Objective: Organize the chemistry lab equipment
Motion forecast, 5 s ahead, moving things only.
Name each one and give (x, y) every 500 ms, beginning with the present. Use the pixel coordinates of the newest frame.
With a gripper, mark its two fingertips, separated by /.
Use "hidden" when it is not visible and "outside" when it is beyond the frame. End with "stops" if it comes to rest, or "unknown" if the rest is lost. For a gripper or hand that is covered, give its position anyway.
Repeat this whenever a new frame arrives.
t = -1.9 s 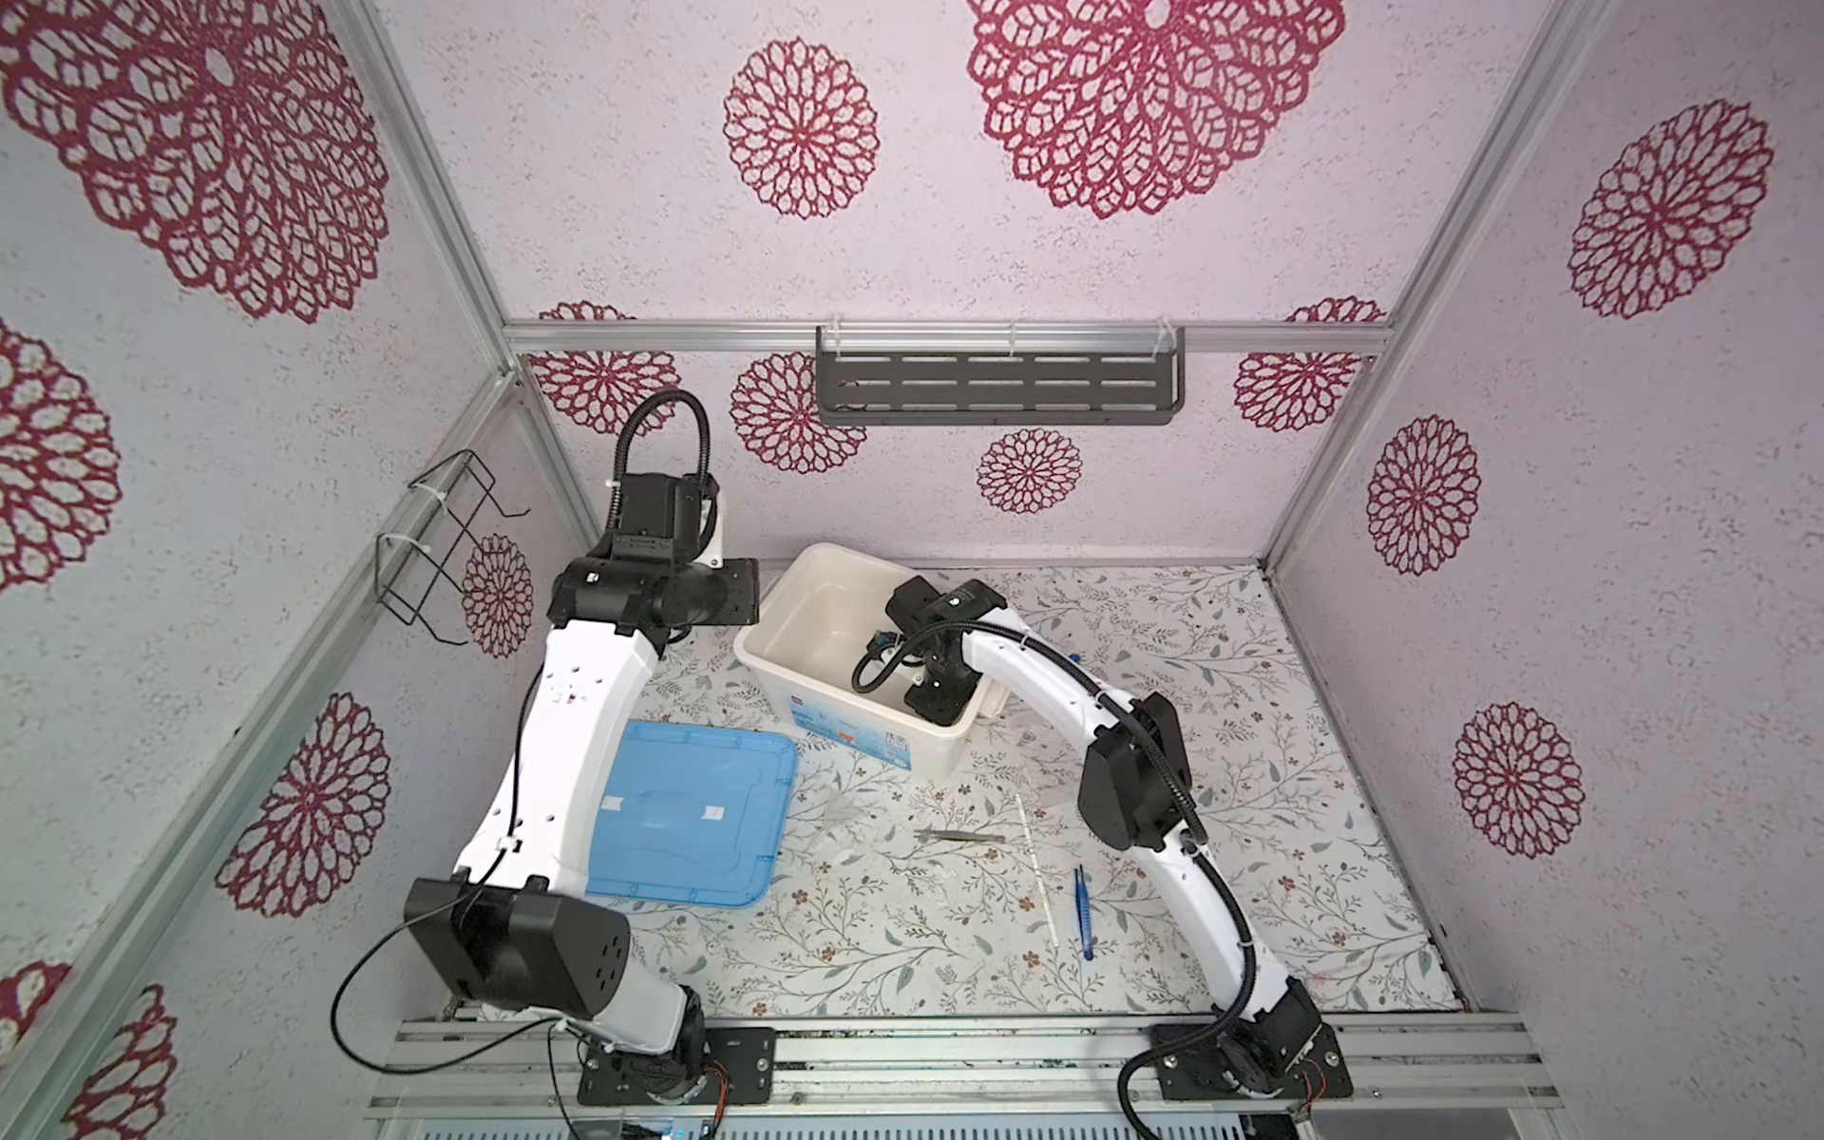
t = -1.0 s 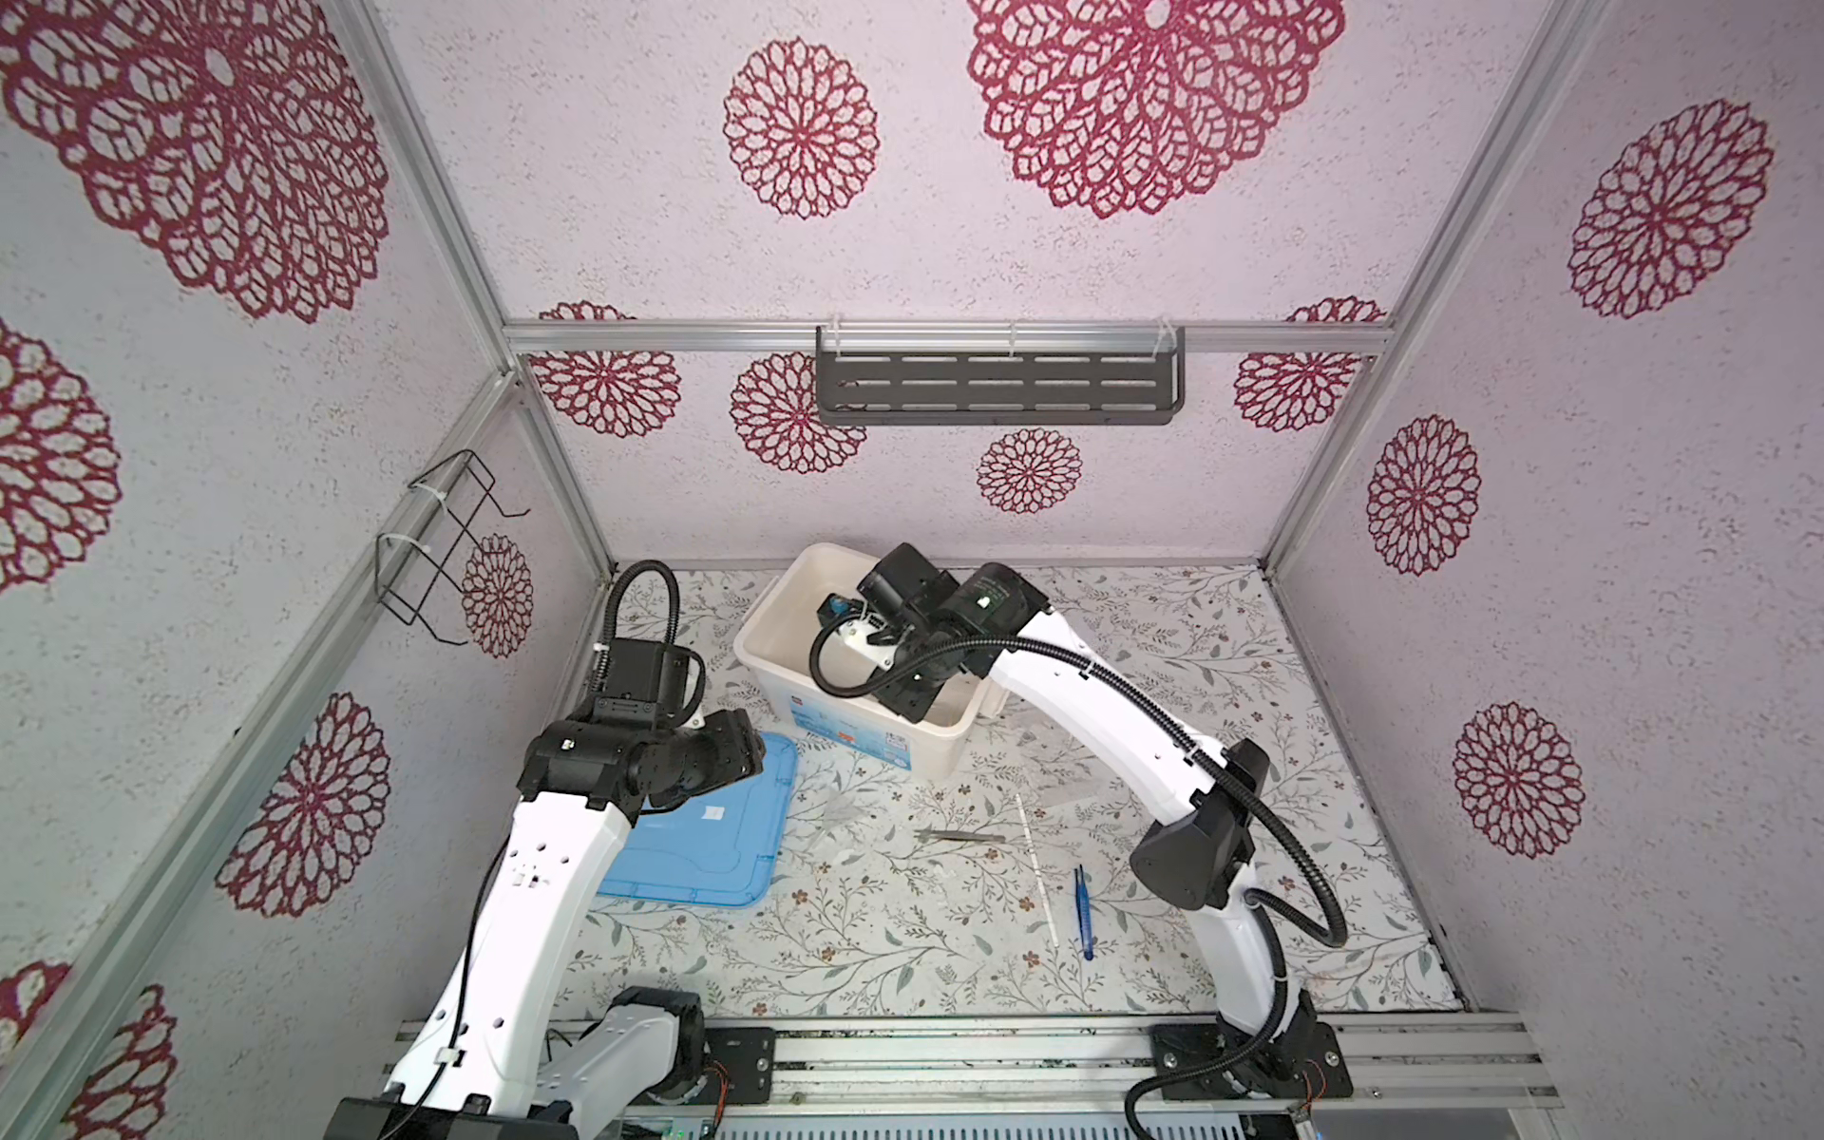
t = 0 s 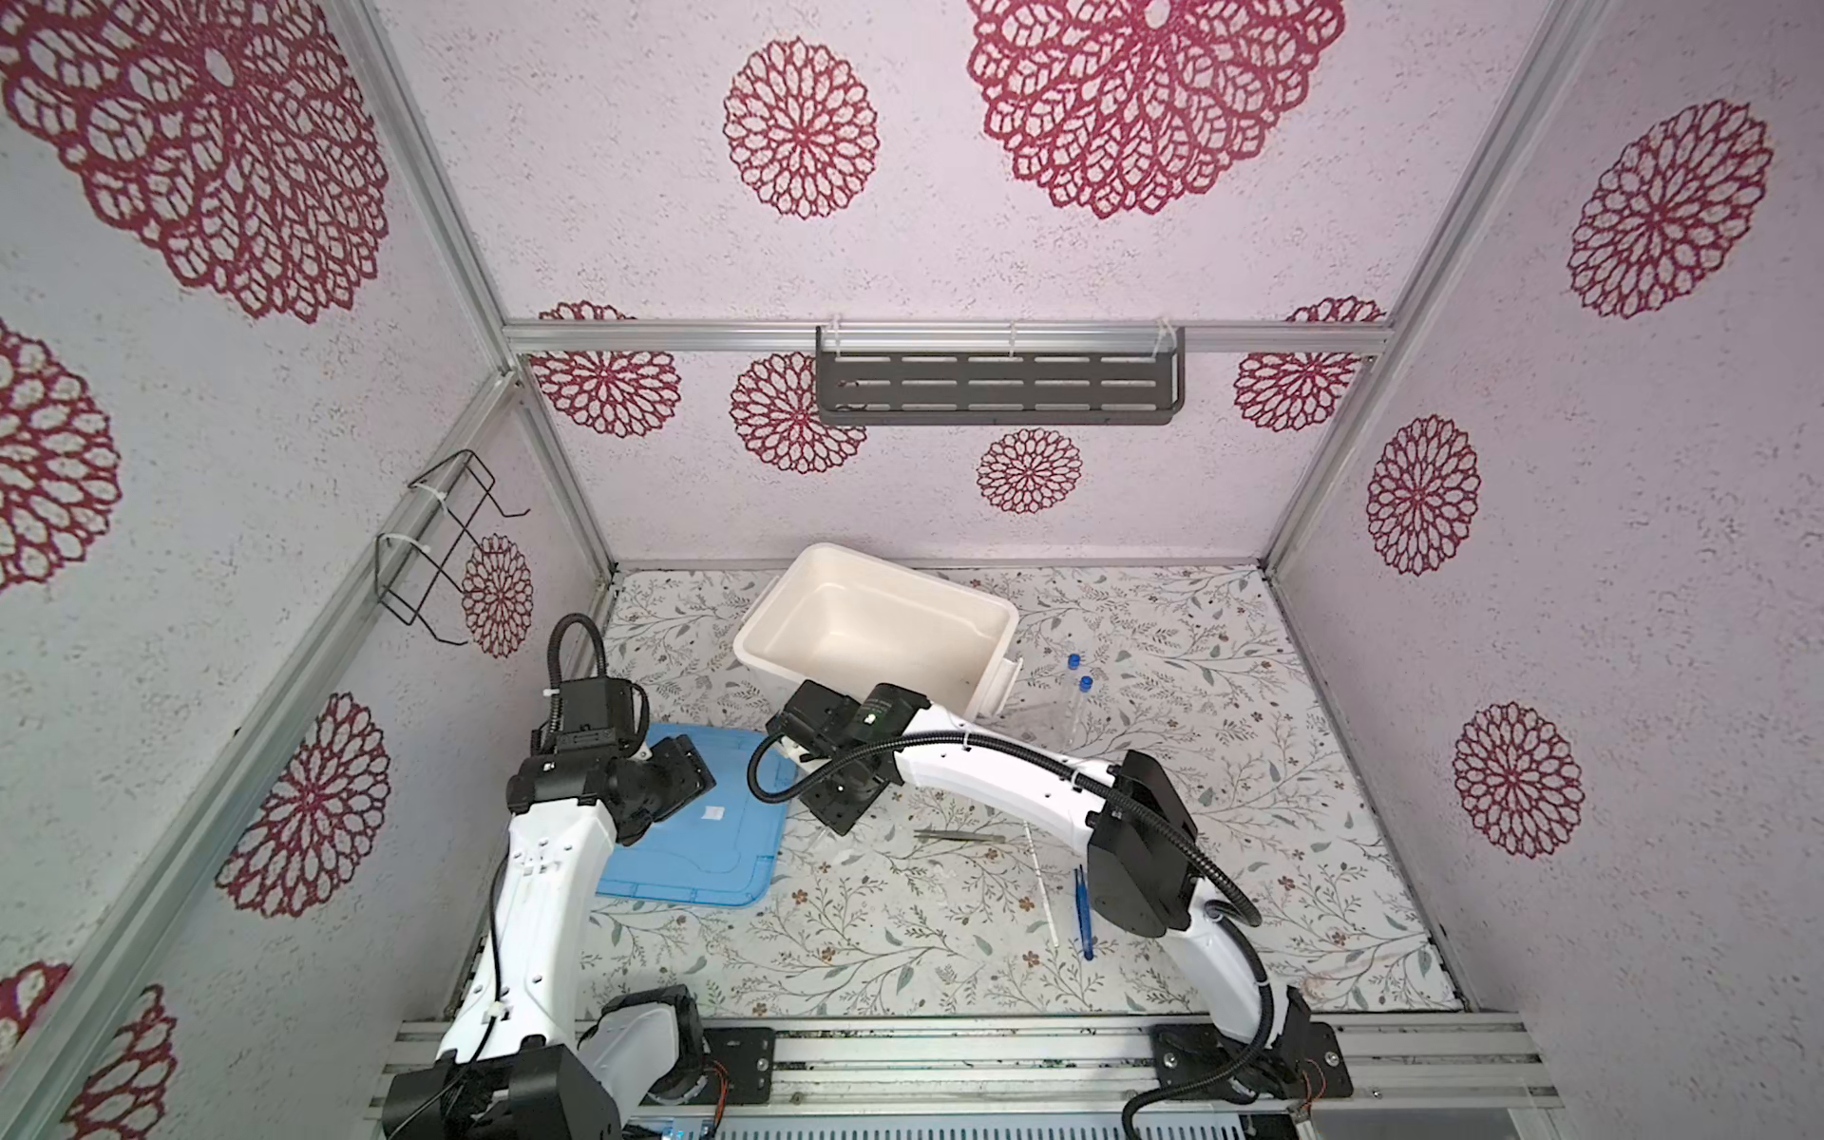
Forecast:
clear glass flask: (838, 818) (838, 818) hidden hidden hidden hidden hidden hidden (943, 681) stops
robot's right gripper: (825, 816)/(848, 791) (834, 826)/(853, 805) (831, 832)/(832, 831) (815, 762)/(817, 760) (922, 638)/(924, 637) (937, 659)/(939, 657) (945, 656)/(947, 655) (942, 668)/(956, 660) (937, 632)/(957, 621) (964, 786)/(977, 759) (946, 883)/(948, 847)

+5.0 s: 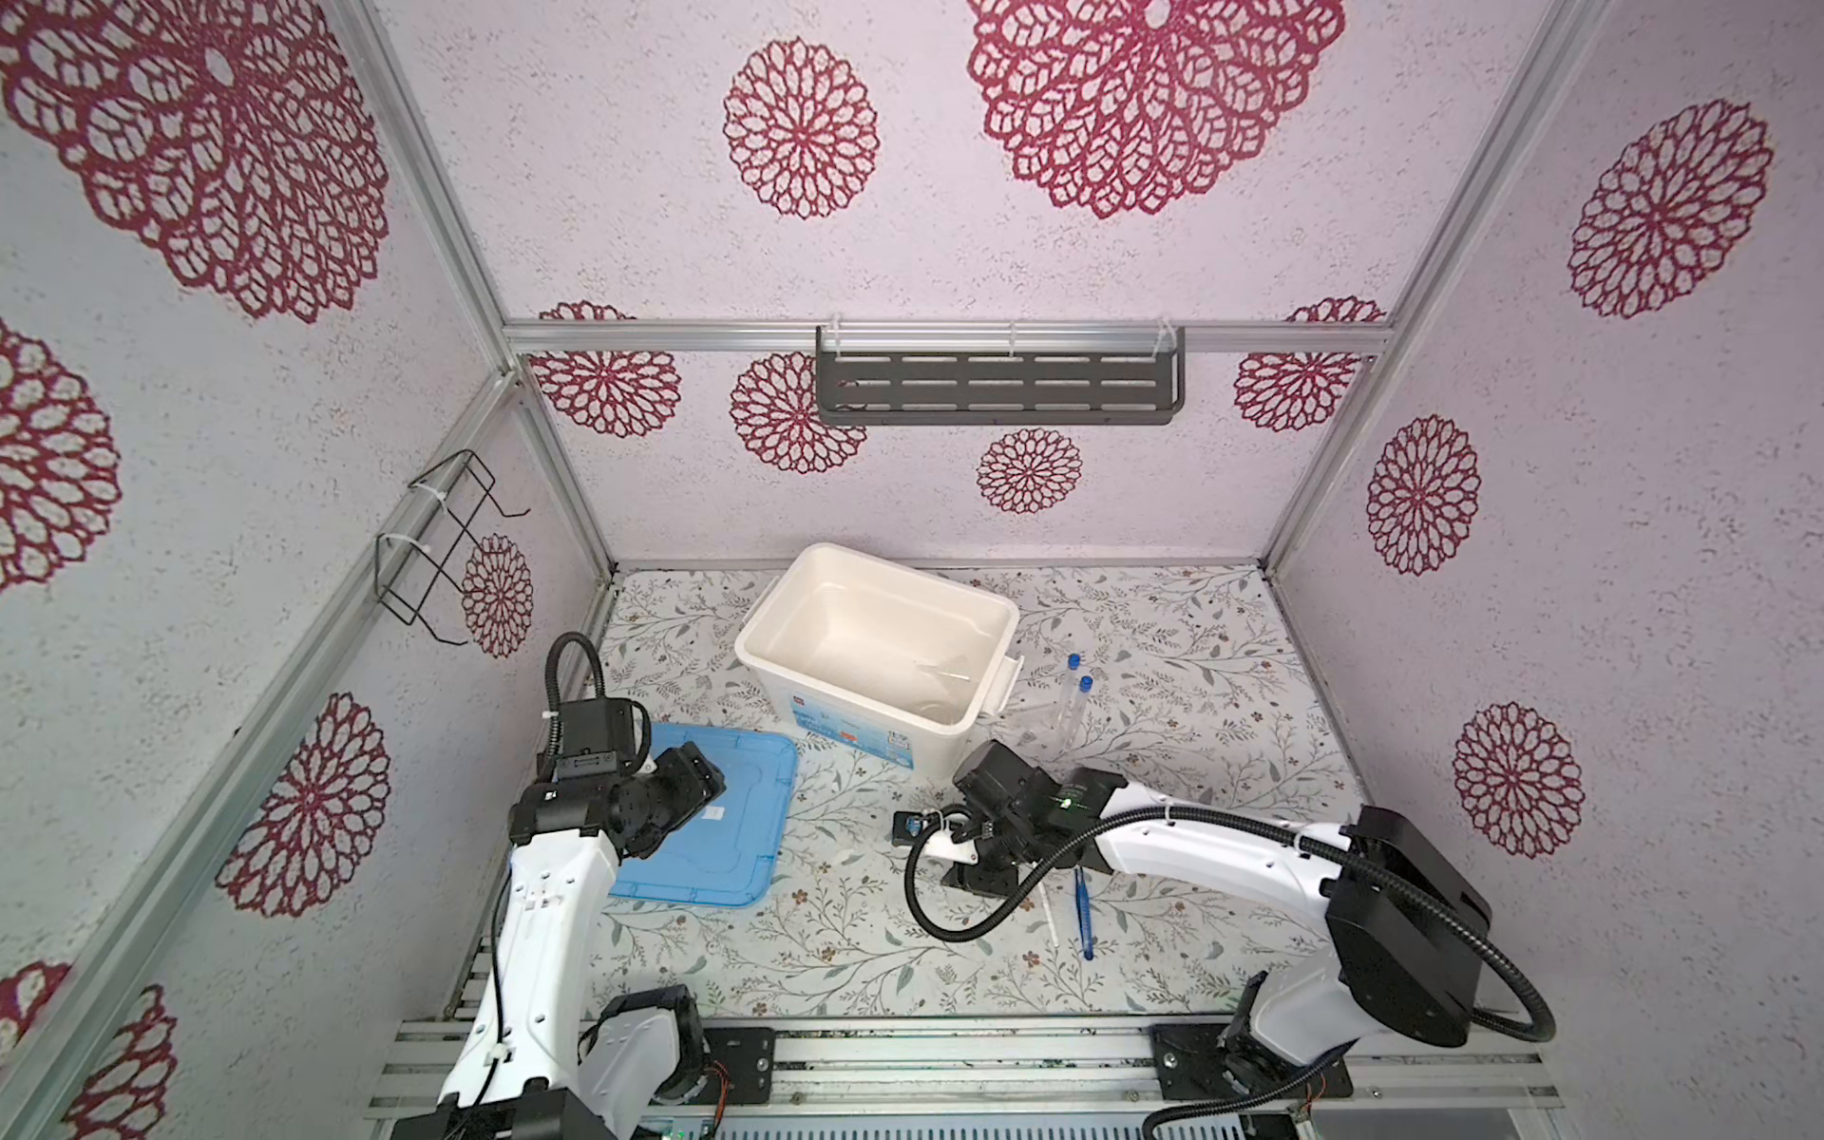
metal tweezers: hidden hidden hidden hidden hidden (929, 664) (924, 673) (919, 687) stops
robot's left gripper: (675, 815)/(720, 774) (678, 815)/(722, 775) (681, 815)/(726, 775) (683, 815)/(726, 775) (682, 814)/(726, 775) (681, 815)/(725, 775) (679, 816)/(723, 776) (679, 818)/(724, 777) (679, 816)/(724, 776) (692, 812)/(732, 771) (734, 830)/(779, 796)
robot's right gripper: (946, 883)/(948, 847) (929, 855)/(932, 822) (930, 854)/(930, 841) (919, 844)/(919, 840) (844, 699)/(846, 695) (890, 613)/(892, 610) (888, 652)/(890, 650) (896, 671)/(899, 668) (888, 651)/(899, 636) (951, 691)/(971, 671) (1076, 864)/(1116, 860)

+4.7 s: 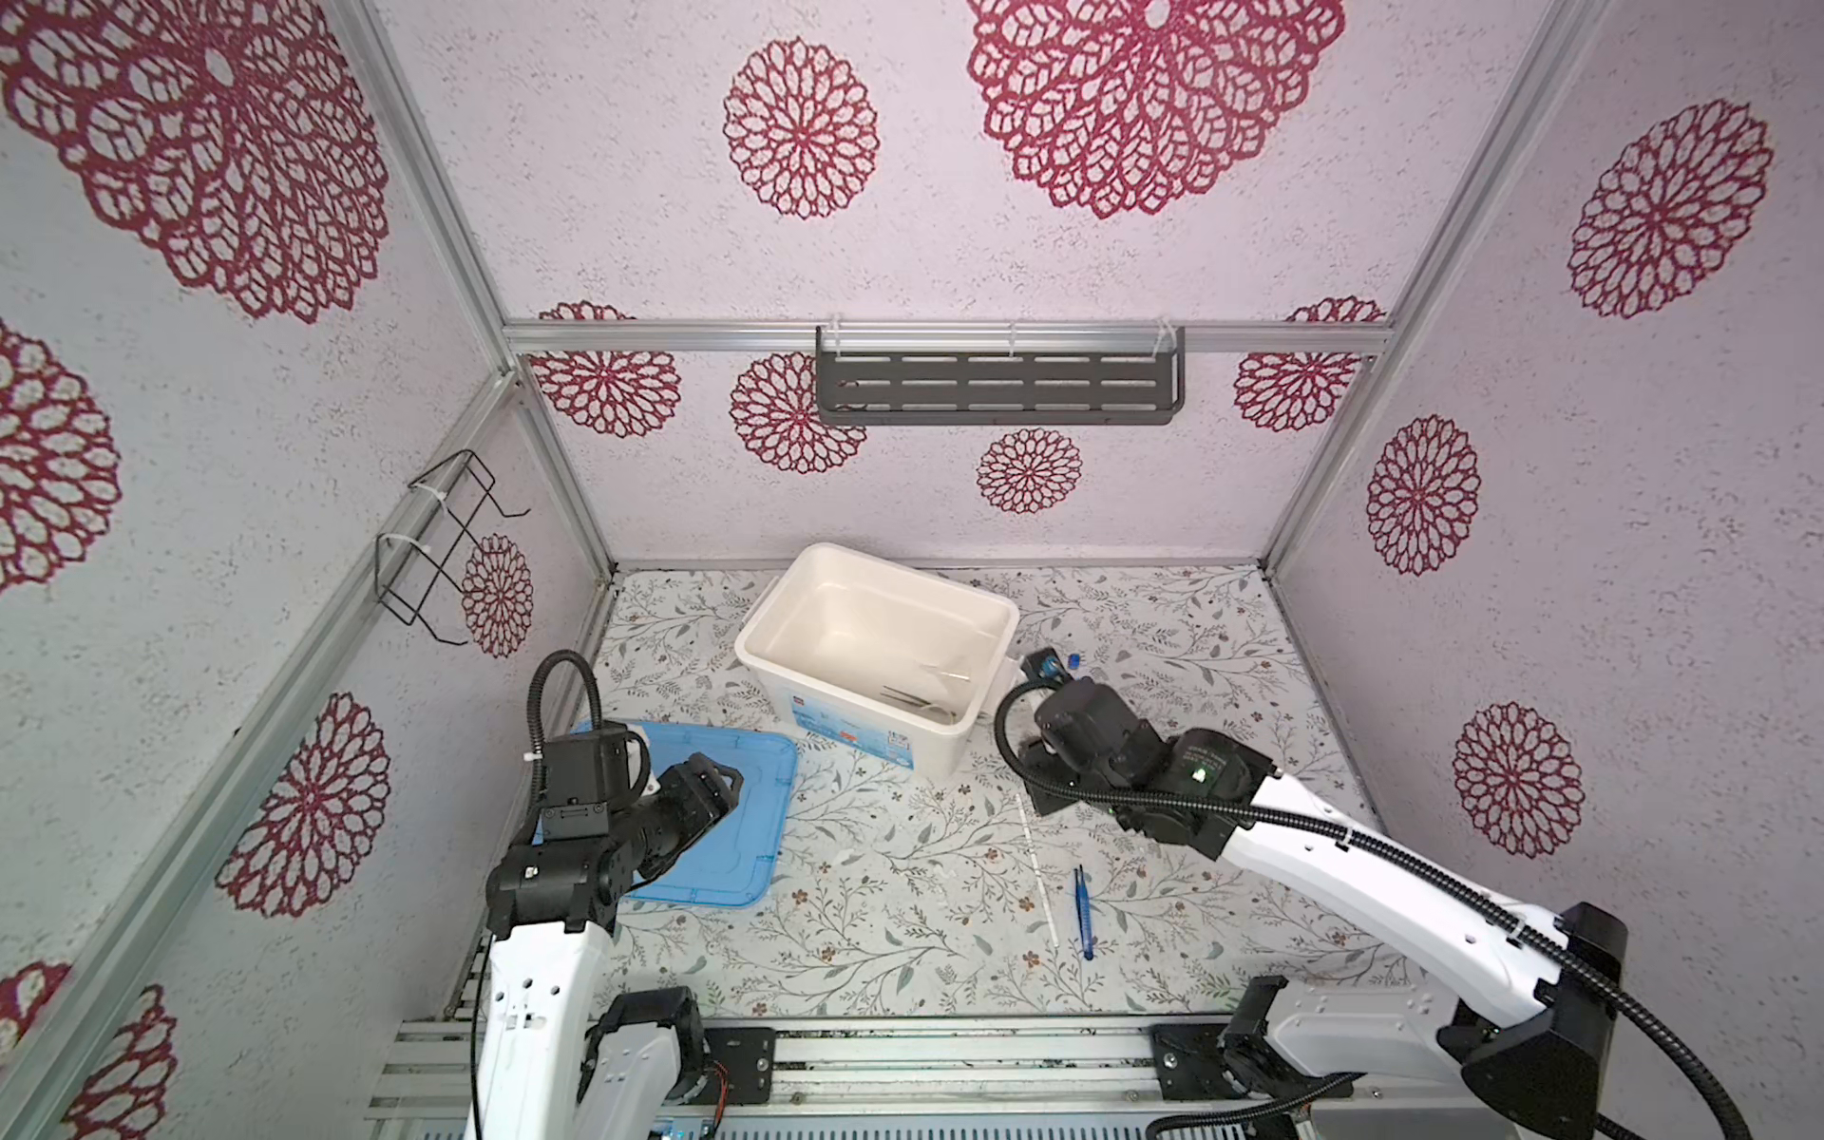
blue tweezers: (1083, 909) (1083, 909) (1083, 911) (1046, 849) (1003, 792) (968, 756) (944, 741) (930, 725) (900, 677) hidden hidden
robot's left gripper: (699, 816)/(741, 776) (751, 836)/(800, 806) (756, 828)/(804, 798) (820, 792)/(865, 773) (930, 779)/(970, 781) (947, 775)/(980, 776) (937, 770)/(949, 772) (931, 769)/(942, 771) (906, 718)/(912, 718) (836, 654)/(843, 655) (814, 659)/(820, 662)
robot's right gripper: (1020, 756)/(1044, 747) (1071, 871)/(1109, 870) (1079, 880)/(1086, 880) (1049, 804)/(1053, 805) (1002, 734)/(1005, 735) (969, 713)/(972, 714) (937, 696)/(939, 698) (928, 691)/(931, 693) (957, 657)/(981, 666) (990, 618)/(1063, 620) (988, 649)/(1061, 648)

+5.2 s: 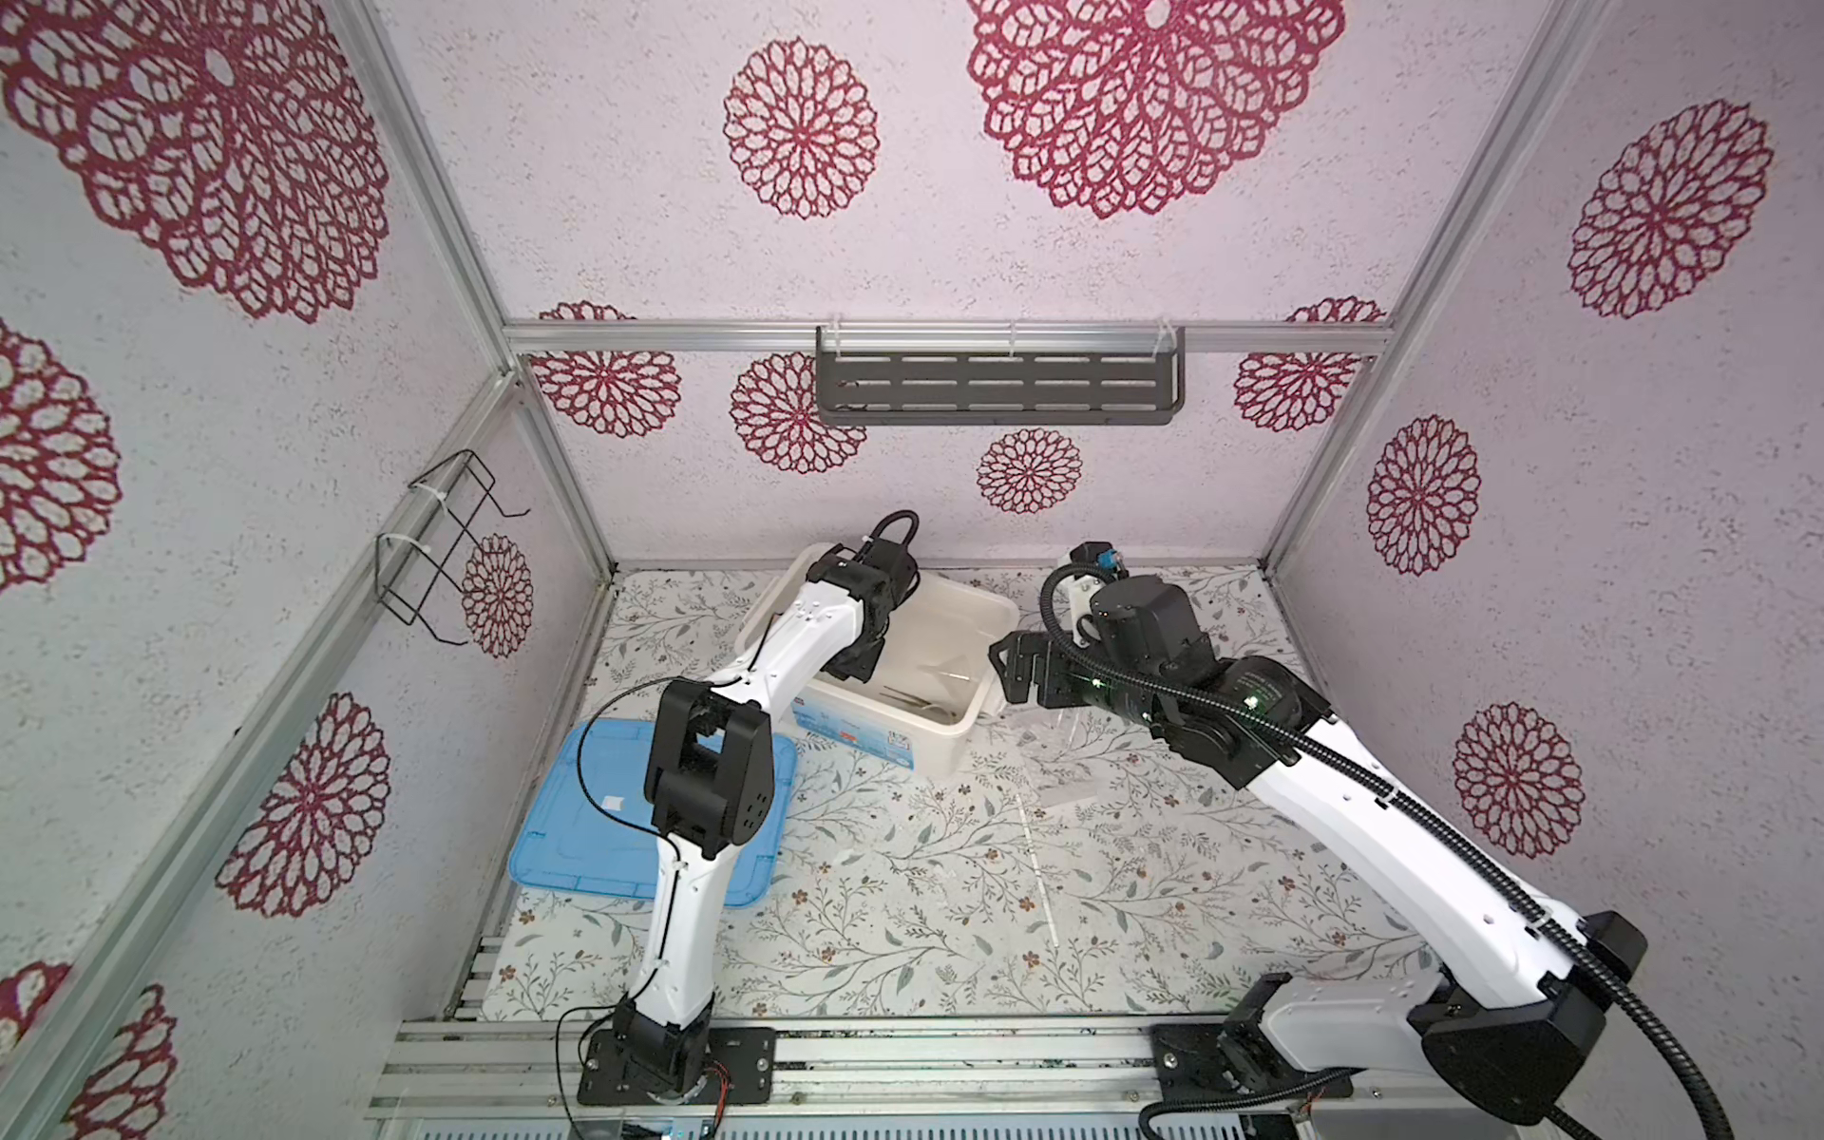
thin white rod: (1037, 869) (1037, 869) (1037, 869) (1037, 869) (1037, 869) hidden hidden (949, 918) hidden hidden hidden
robot's left gripper: (817, 660)/(825, 664) (817, 657)/(838, 668) (816, 633)/(845, 648) (777, 567)/(818, 574) (703, 647)/(758, 637) (691, 691)/(754, 677) (713, 744)/(771, 728) (744, 841)/(791, 808) (788, 868)/(825, 829) stops
robot's right gripper: (994, 651)/(1069, 649) (995, 660)/(1068, 653) (989, 677)/(1050, 663) (998, 774)/(1039, 766) (1022, 875)/(1056, 870) (1029, 933)/(1055, 930) (1034, 938)/(1042, 936) (993, 980)/(998, 975) (978, 971)/(982, 967) (959, 949)/(962, 944) (940, 940)/(943, 935)

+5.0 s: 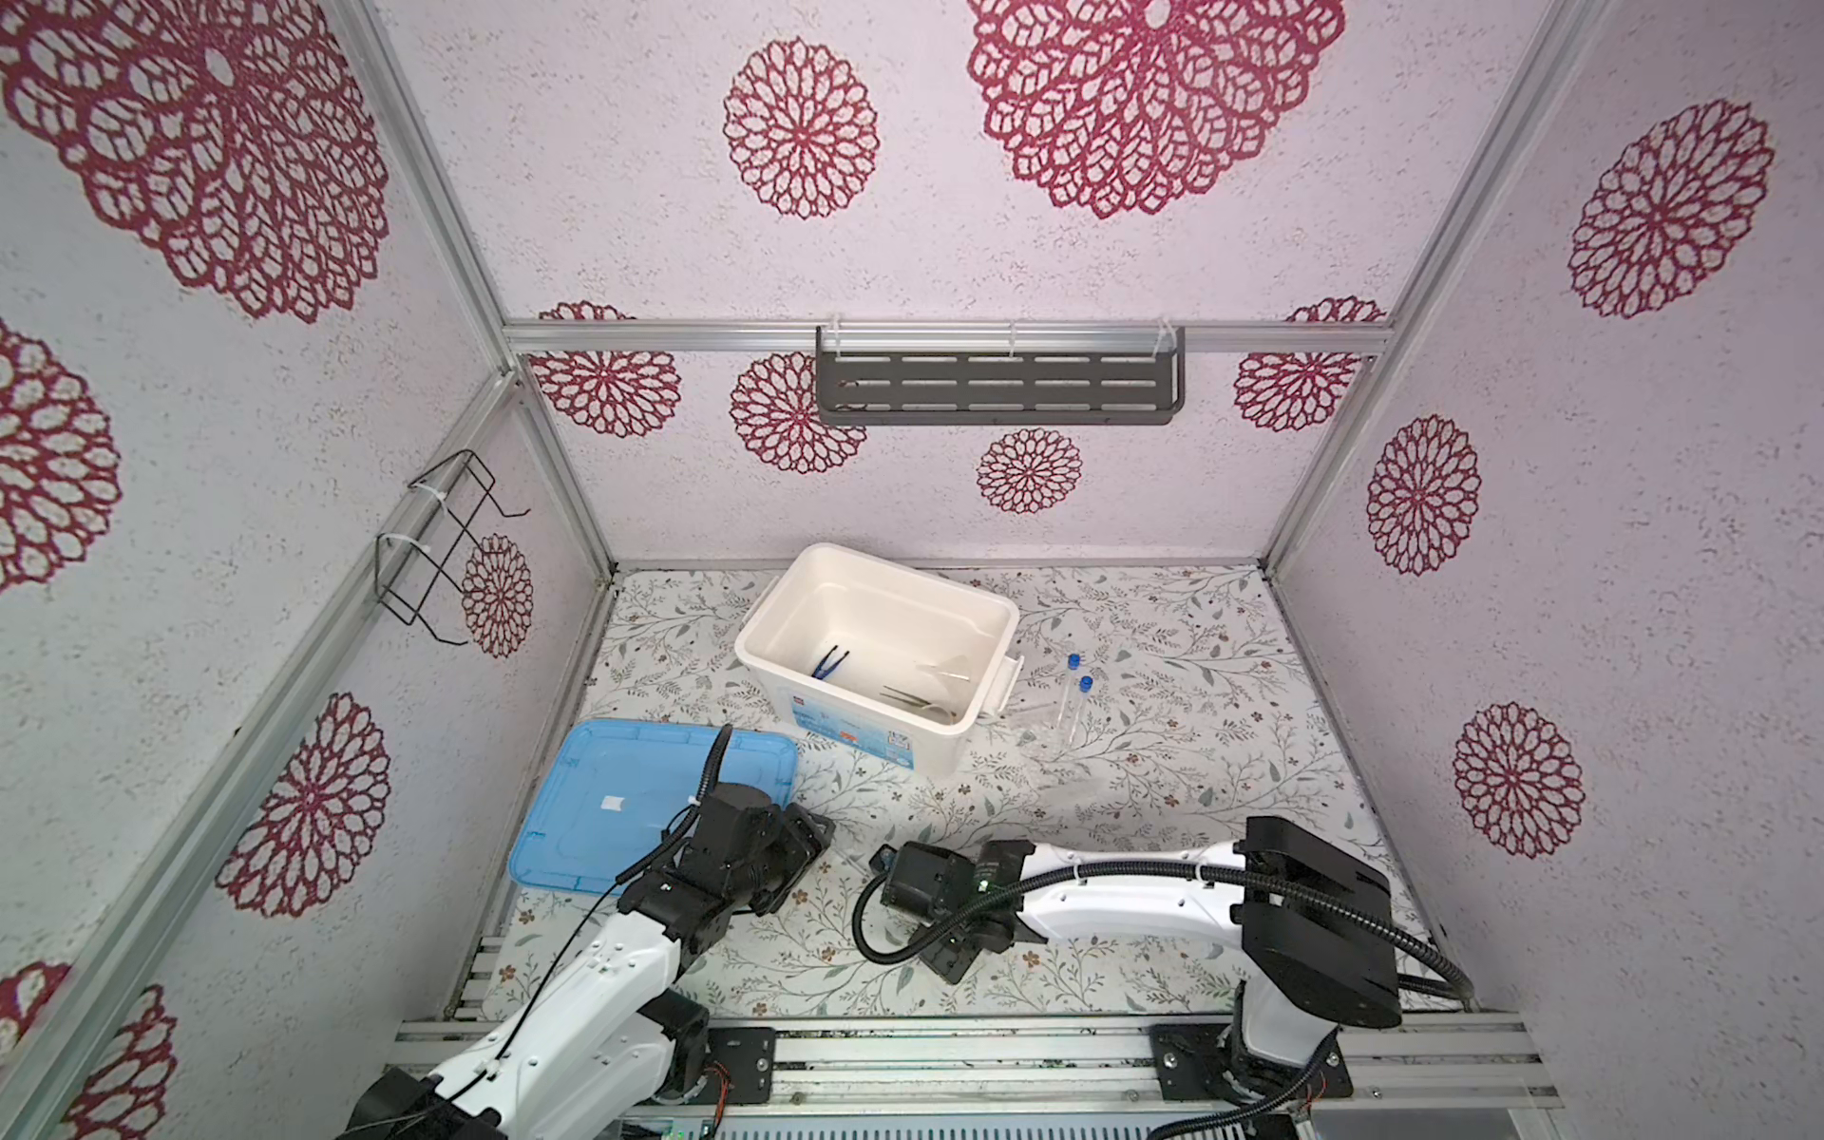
robot's left gripper: (801, 864)/(832, 825) (813, 850)/(841, 813) (830, 829)/(841, 815) (818, 832)/(832, 813) (812, 829)/(828, 810) (809, 830)/(829, 808) (813, 829)/(832, 806) (821, 830)/(840, 806) (832, 842)/(852, 817) stops
robot's right gripper: (940, 940)/(943, 935) (917, 923)/(920, 919) (906, 916)/(908, 913) (938, 897)/(961, 876) (991, 902)/(1017, 885) (982, 913)/(1003, 899) (983, 901)/(987, 897) (959, 907)/(961, 904) (934, 913)/(943, 901) (922, 928)/(933, 911) (923, 919)/(926, 915)

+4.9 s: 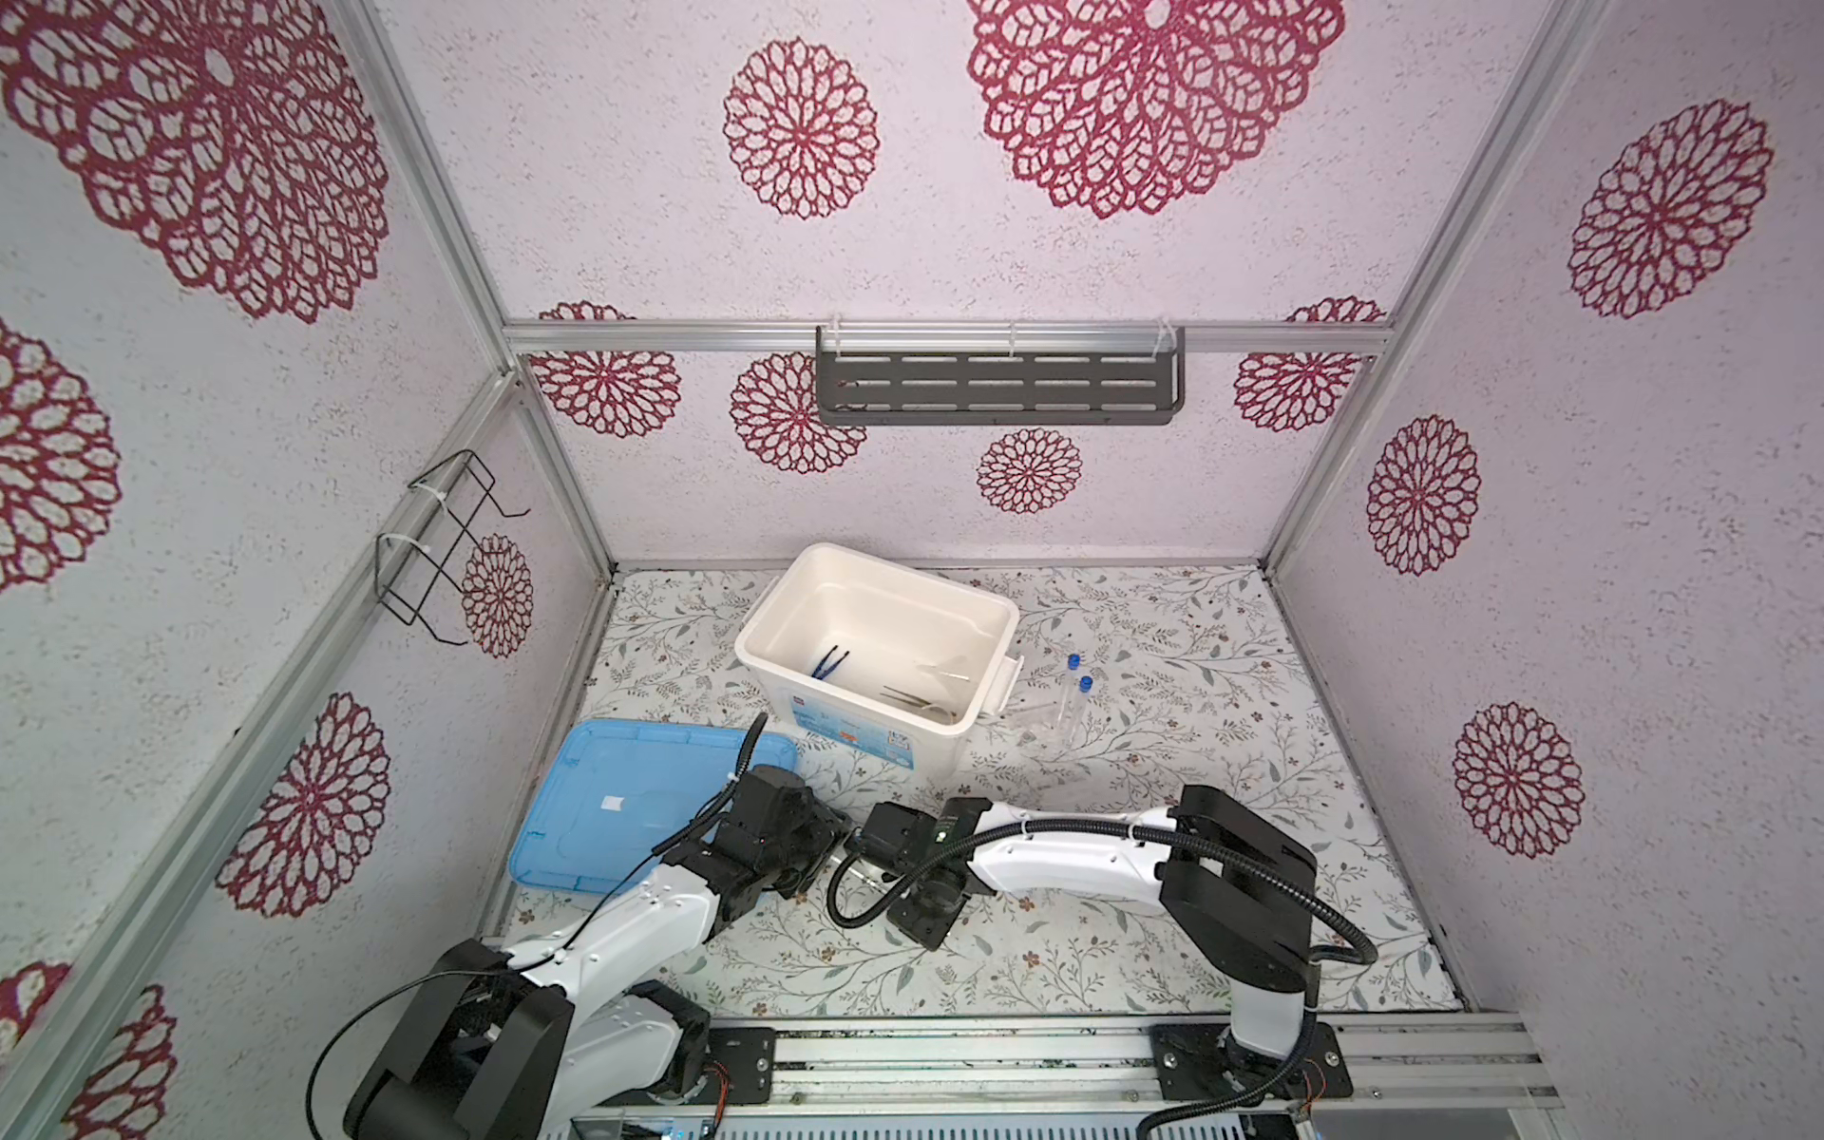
robot's left gripper: (826, 850)/(848, 819) (823, 860)/(849, 824) (835, 846)/(860, 813) (831, 848)/(856, 816) (821, 835)/(845, 801) (817, 827)/(840, 794) (808, 821)/(831, 787) (802, 820)/(824, 785) (790, 827)/(812, 791) (775, 834)/(798, 795) (735, 824)/(756, 778)
robot's right gripper: (922, 920)/(925, 915) (933, 906)/(935, 903) (928, 908)/(935, 899) (951, 868)/(965, 843) (979, 839)/(995, 809) (972, 822)/(987, 799) (977, 817)/(990, 795) (973, 817)/(984, 800) (968, 842)/(973, 832) (958, 859)/(966, 844) (912, 847)/(926, 822)

